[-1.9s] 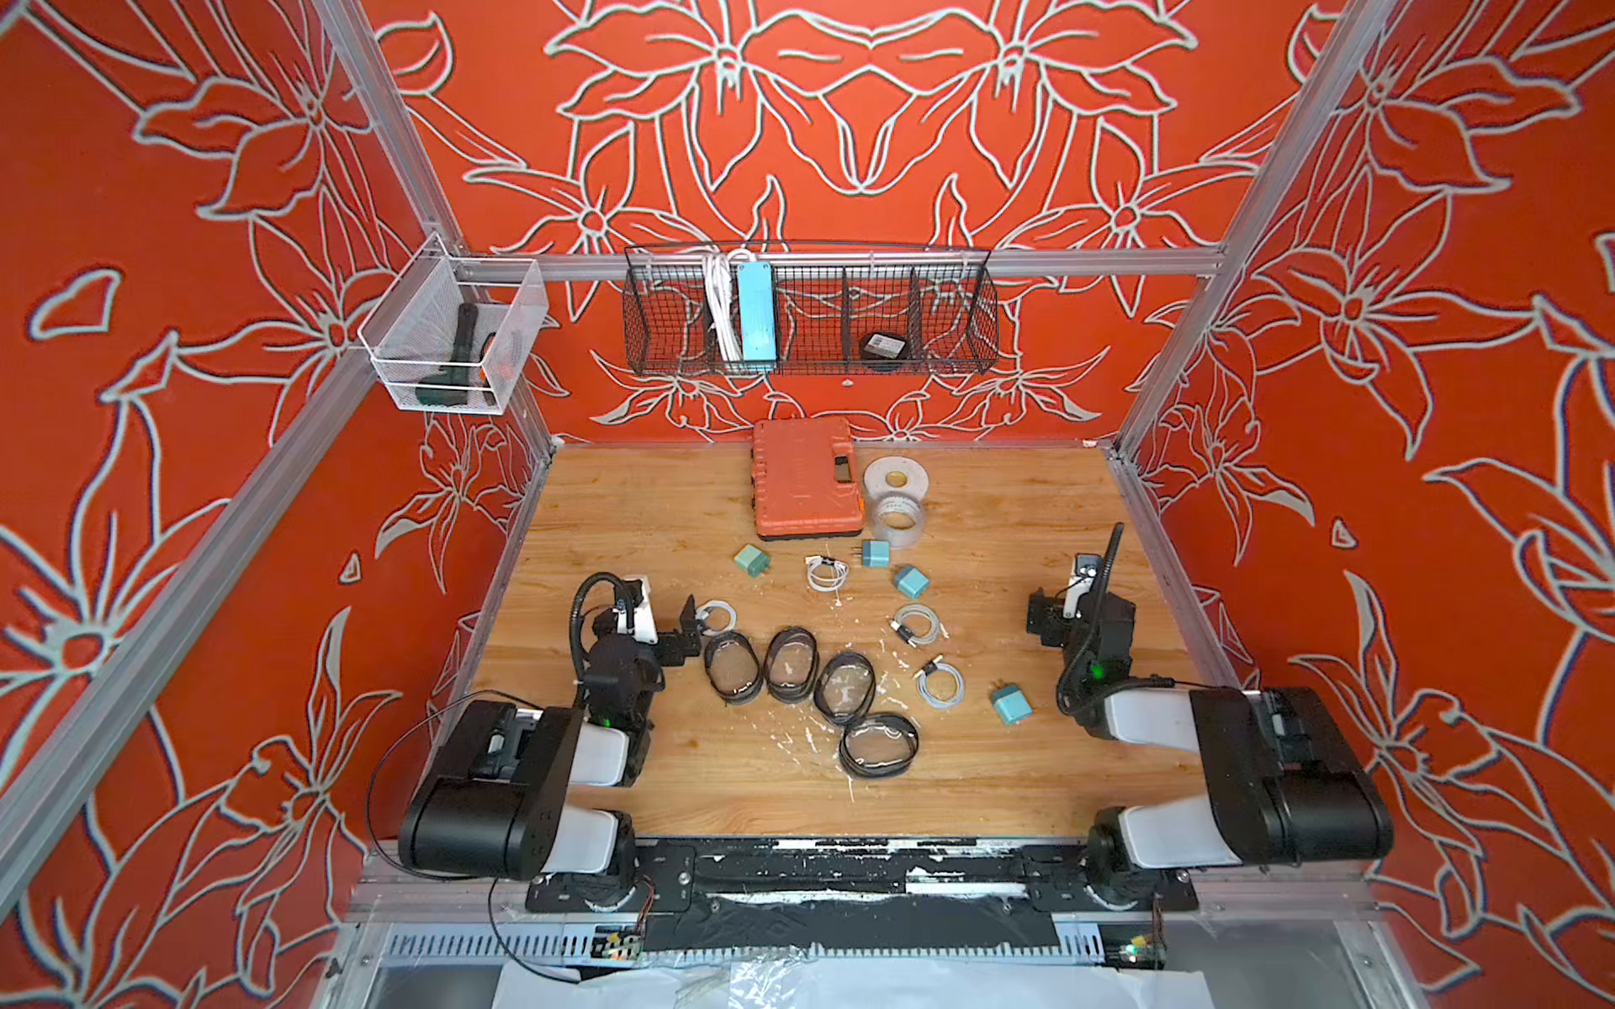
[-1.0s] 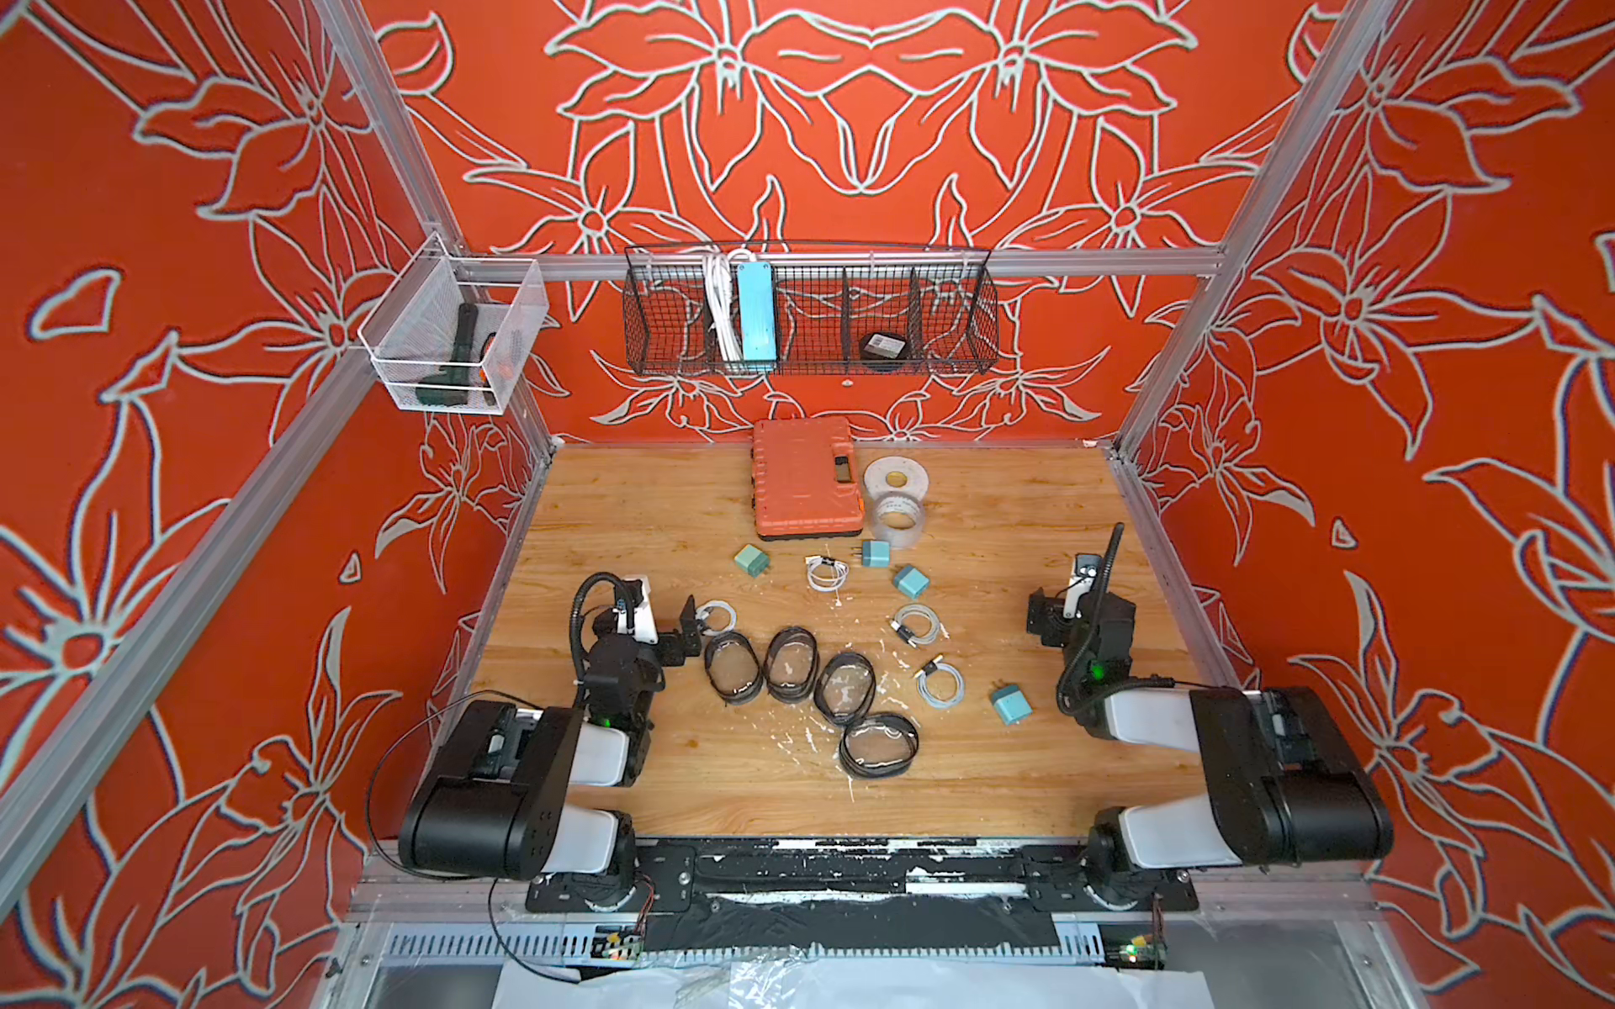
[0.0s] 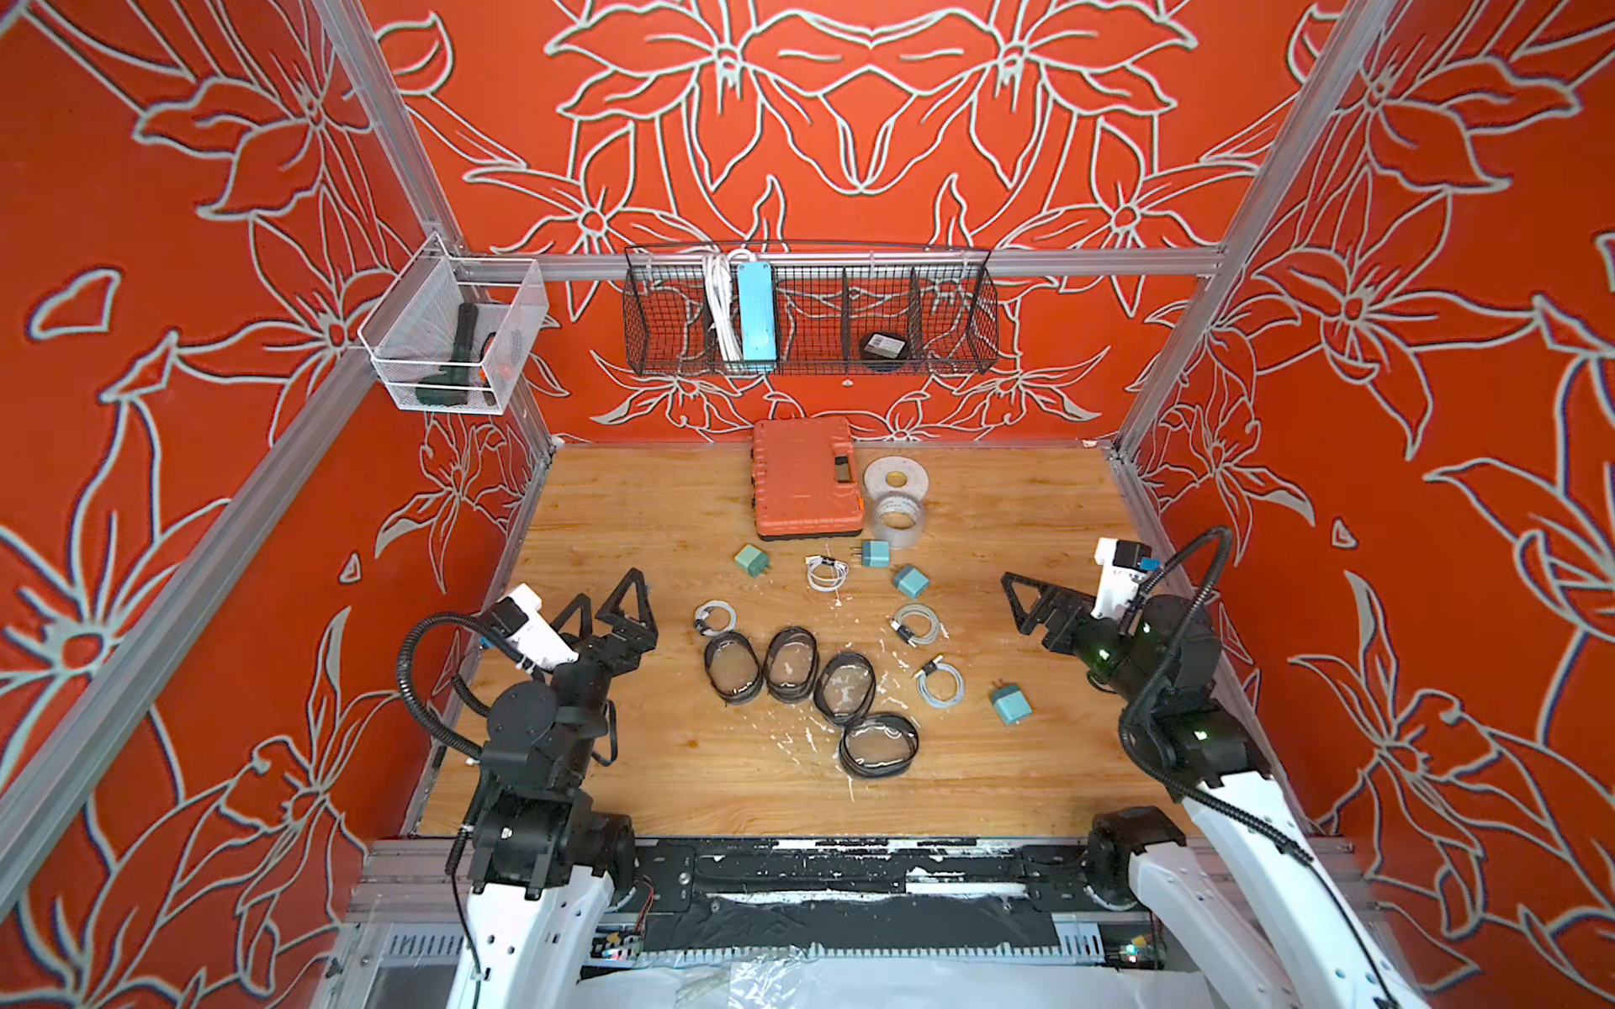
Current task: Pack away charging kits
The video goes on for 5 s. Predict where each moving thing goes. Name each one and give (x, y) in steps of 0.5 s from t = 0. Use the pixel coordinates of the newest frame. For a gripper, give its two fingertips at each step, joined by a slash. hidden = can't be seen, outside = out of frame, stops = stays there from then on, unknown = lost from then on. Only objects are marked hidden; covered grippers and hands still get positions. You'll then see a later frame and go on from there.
black-rimmed clear zip pouch: (792, 663) (792, 663) (792, 663) (792, 663) (792, 663) (792, 663) (787, 658) (786, 657) (784, 655) (780, 653) (762, 646)
left gripper: (583, 595)/(636, 573) (666, 598)/(697, 598) (746, 651)/(780, 657) (826, 705)/(863, 716) (873, 724)/(901, 734) (878, 706)/(903, 719) (871, 689)/(893, 699) (872, 691)/(892, 702) (872, 692)/(890, 702) (868, 686)/(883, 694) (858, 676)/(871, 681)
right gripper: (1004, 578)/(1042, 585) (984, 573)/(1022, 568) (1004, 592)/(1038, 581) (1024, 610)/(1053, 595) (1032, 618)/(1060, 600) (1032, 615)/(1060, 598) (1032, 615)/(1060, 598) (1029, 614)/(1058, 598) (1026, 613)/(1057, 598) (1022, 615)/(1055, 598) (961, 663)/(984, 636)

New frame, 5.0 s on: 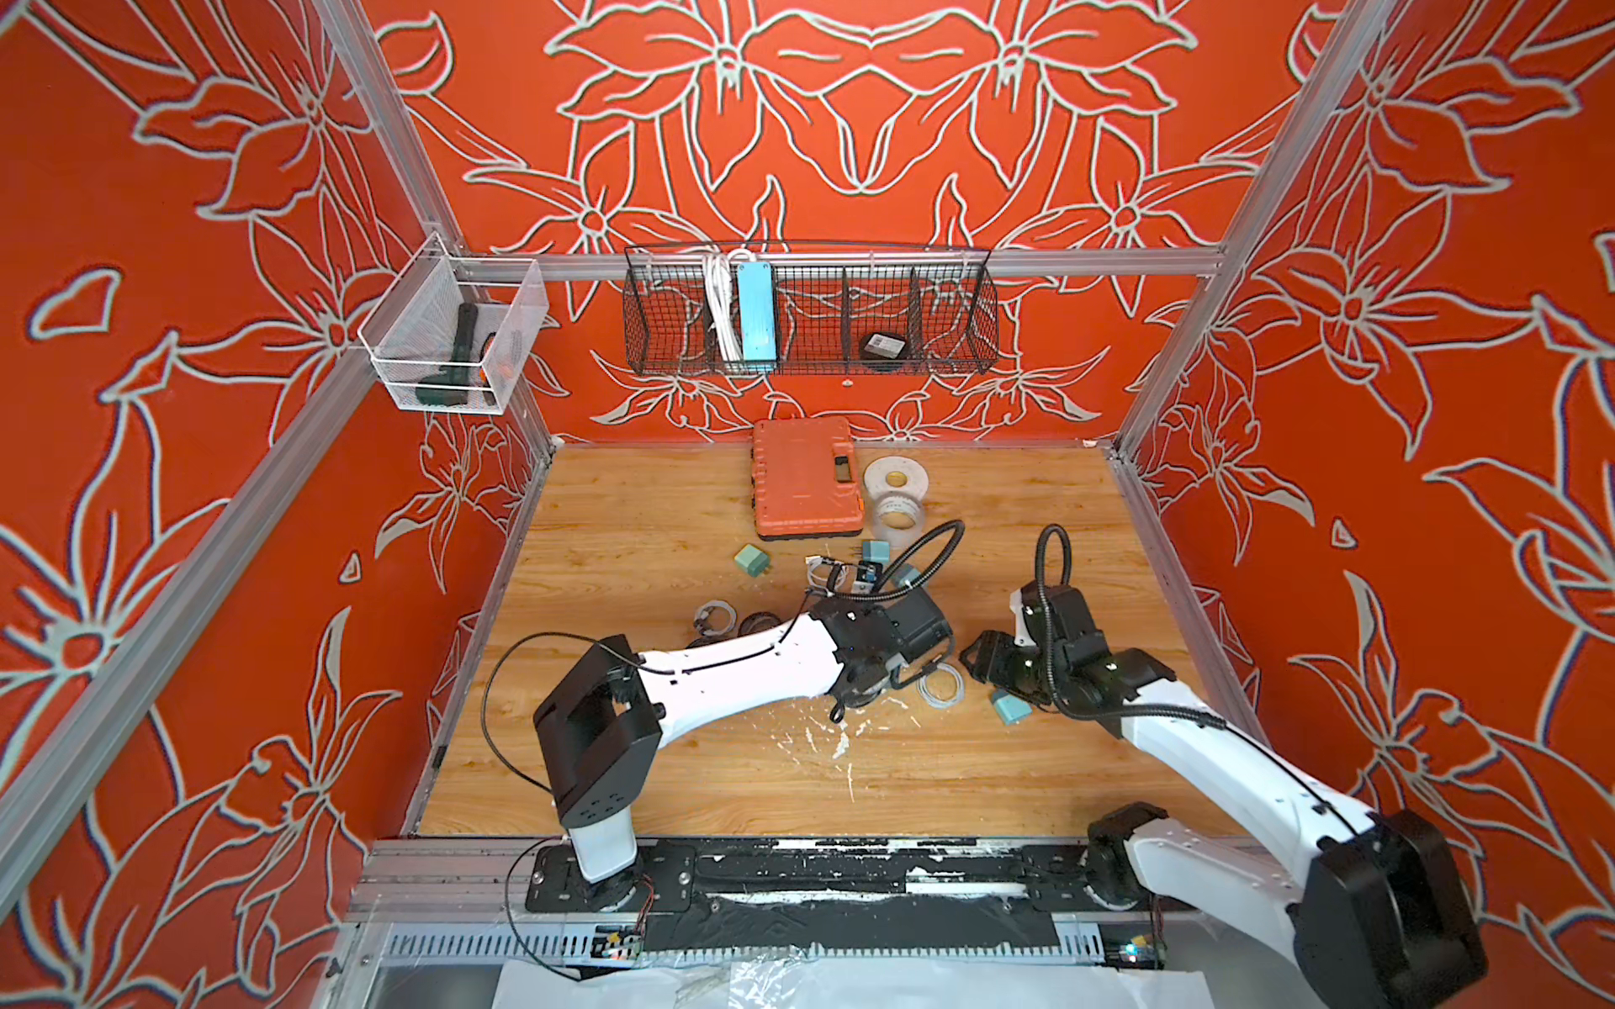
black-rimmed clear zip pouch: hidden (863, 699) (863, 699) (853, 698) (853, 692) (860, 676) (868, 659) stops
right gripper: (961, 663)/(984, 636) (949, 689)/(964, 658) (941, 691)/(954, 658) (935, 684)/(942, 661) (954, 686)/(957, 672) (940, 688)/(943, 676) (922, 690)/(925, 679) (910, 688)/(912, 678) (906, 680)/(910, 670) (902, 672)/(907, 662) (920, 675)/(926, 658)

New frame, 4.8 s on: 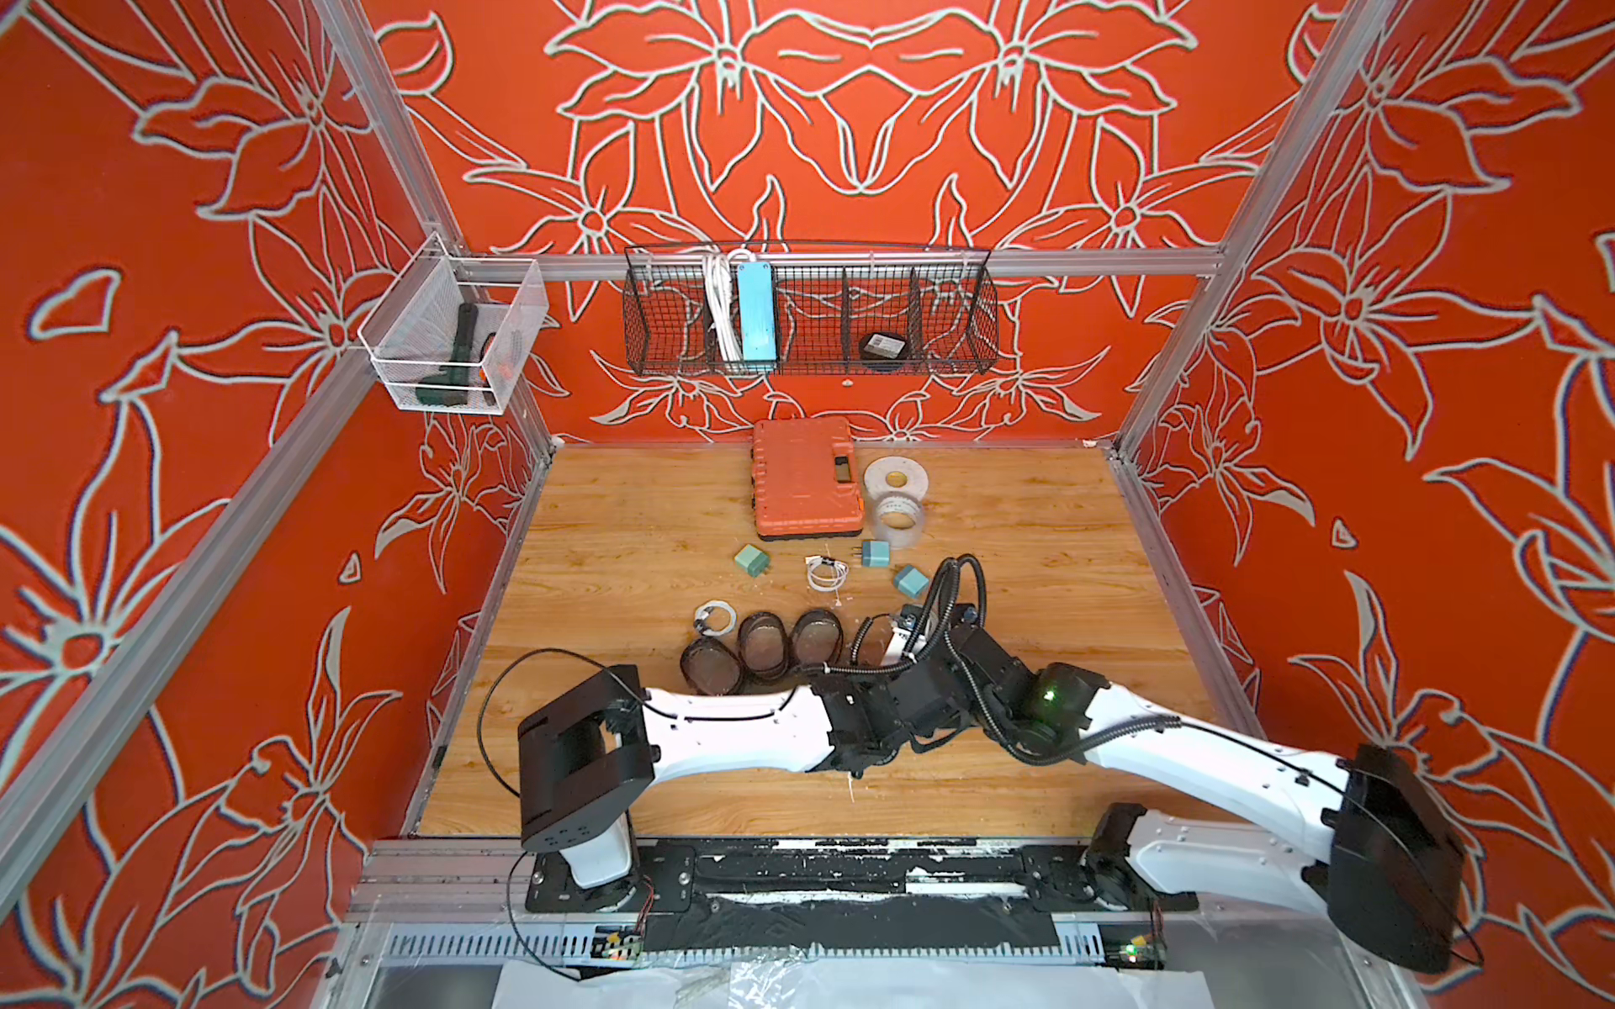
right gripper: (901, 668)/(906, 658) (942, 683)/(949, 658) (984, 698)/(991, 658) (978, 714)/(984, 673) (971, 719)/(977, 680) (967, 710)/(972, 675) (955, 698)/(957, 668) (912, 692)/(915, 667) (887, 694)/(889, 668) stops

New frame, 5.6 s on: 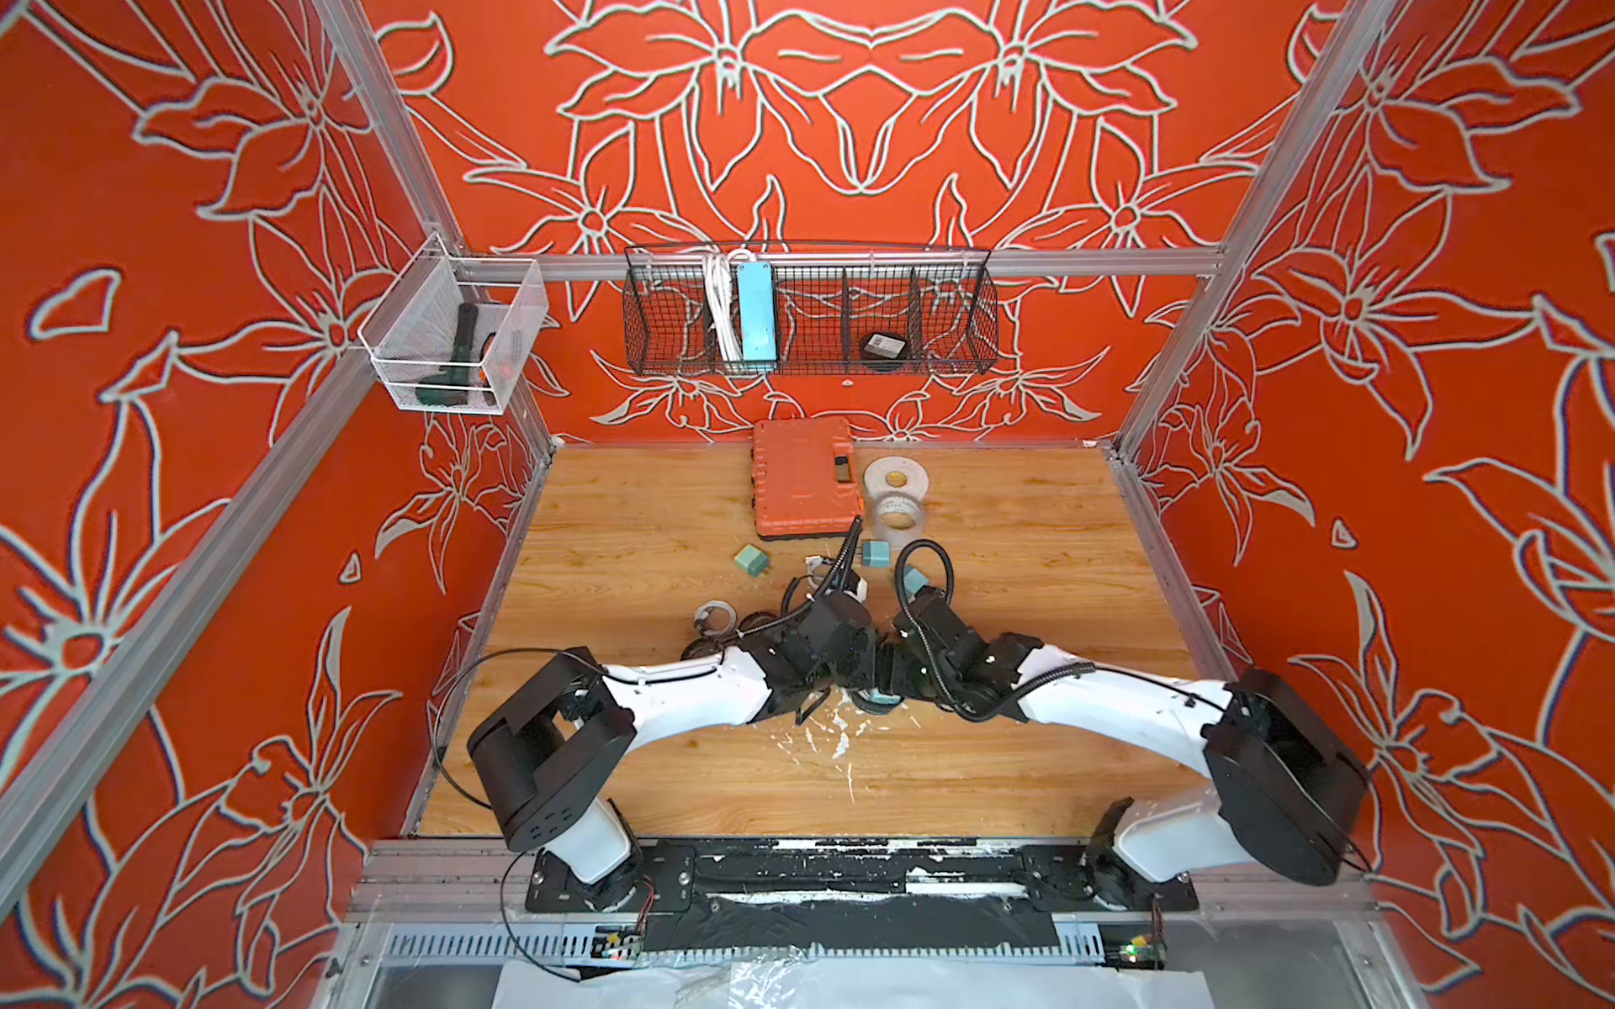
black-rimmed clear zip pouch: (873, 676) (876, 674) (876, 674) (878, 679) (893, 685) (910, 689) stops
coiled white cable: hidden (876, 676) (874, 676) (876, 680) (890, 685) (907, 689) stops
teal charger cube: (881, 691) (888, 686) (887, 686) (886, 687) (896, 692) (916, 697) (920, 697) (921, 700) stops
left gripper: (873, 653)/(876, 676) (891, 641)/(888, 684) (856, 641)/(854, 684) (844, 644)/(836, 687) (865, 654)/(851, 693) (879, 666)/(870, 691) (891, 673)/(888, 687) (899, 680)/(897, 694) (901, 677)/(896, 698) (903, 674)/(898, 699) (916, 681)/(911, 699)
right gripper: (883, 694)/(886, 658) (916, 679)/(921, 636) (900, 680)/(905, 645) (895, 686)/(898, 660) (906, 693)/(908, 671) (917, 695)/(918, 677) (929, 698)/(929, 680) (937, 701)/(937, 687) stops

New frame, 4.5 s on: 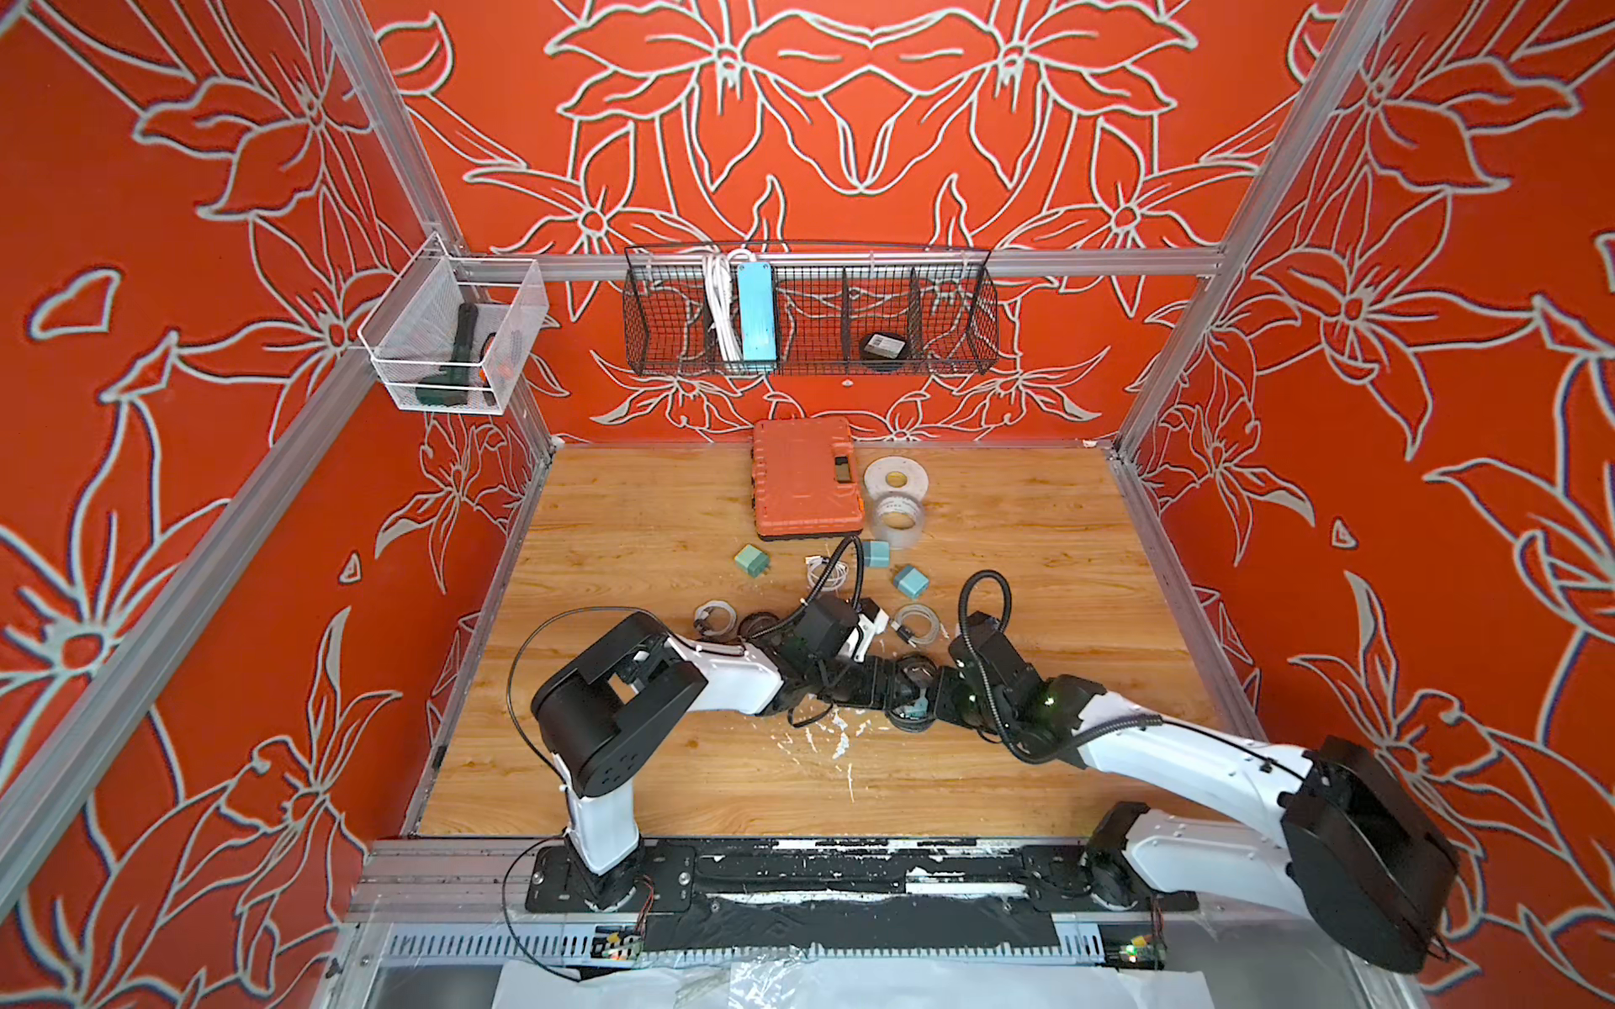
black-rimmed clear zip pouch: (913, 691) (918, 694) (924, 694) (918, 694) (918, 692) (915, 689) (912, 687) (904, 660) (895, 627) (865, 524) (850, 528)
coiled white cable: (913, 689) (916, 691) (921, 691) (918, 691) (918, 691) hidden hidden hidden (891, 618) (863, 517) (847, 520)
teal charger cube: (918, 706) (926, 709) (926, 709) (924, 709) (924, 707) (921, 704) (917, 702) (909, 676) (900, 644) (872, 545) (864, 548)
left gripper: (903, 674)/(898, 699) (916, 681)/(911, 699) (921, 684)/(916, 699) (924, 676)/(916, 693) (924, 672)/(916, 685) (921, 671)/(913, 684) (917, 671)/(909, 684) (905, 648)/(899, 662) (891, 619)/(888, 636) (874, 524)/(876, 540) (865, 532)/(869, 545)
right gripper: (936, 701)/(936, 689) (944, 704)/(944, 691) (939, 706)/(939, 694) (941, 706)/(941, 694) (939, 706)/(939, 692) (933, 705)/(933, 686) (925, 704)/(925, 680) (943, 688)/(939, 655) (967, 667)/(958, 626) (939, 631)/(959, 602) (858, 682)/(878, 638)

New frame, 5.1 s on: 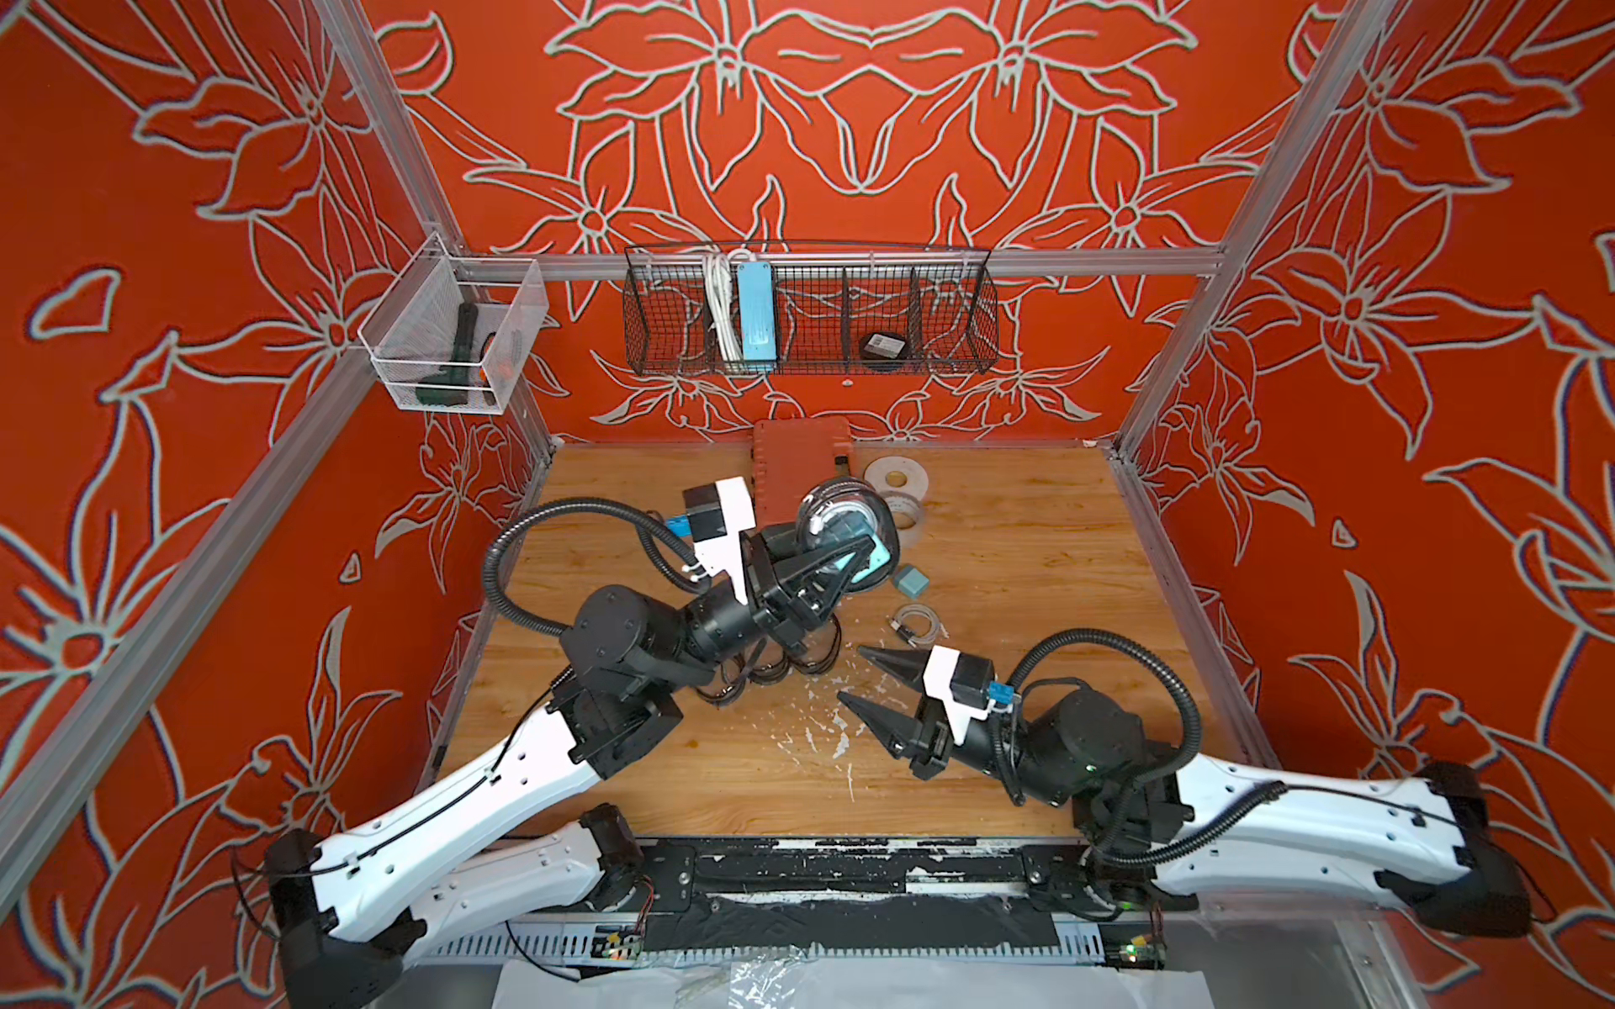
black-rimmed clear zip pouch: (848, 535) (845, 532) (843, 530) (835, 527) (828, 527) (813, 532) (825, 545) (846, 589) (852, 622) (857, 631) (884, 593)
coiled white cable: (845, 527) (843, 527) (840, 522) (830, 520) (823, 520) (807, 525) (823, 537) (844, 582) (849, 614) (855, 623) (881, 585)
teal charger cube: (863, 555) (860, 555) (858, 550) (850, 547) (843, 545) (828, 550) (840, 565) (856, 612) (857, 645) (863, 653) (887, 609)
left gripper: (863, 540)/(868, 552) (858, 535)/(863, 547) (853, 532)/(858, 545) (848, 522)/(853, 535) (840, 520)/(845, 532) (825, 525)/(830, 537) (840, 540)/(845, 552) (860, 589)/(864, 604) (868, 622)/(869, 637) (875, 628)/(875, 648) (861, 623)/(887, 655)
right gripper: (840, 696)/(858, 648) (838, 646)/(850, 613) (833, 608)/(848, 588) (825, 590)/(838, 578) (823, 588)/(833, 580) (828, 588)/(838, 583) (860, 570)/(868, 565) (881, 587)/(889, 579) (885, 593)/(892, 586) (883, 588)/(891, 583) (909, 559)/(917, 552)

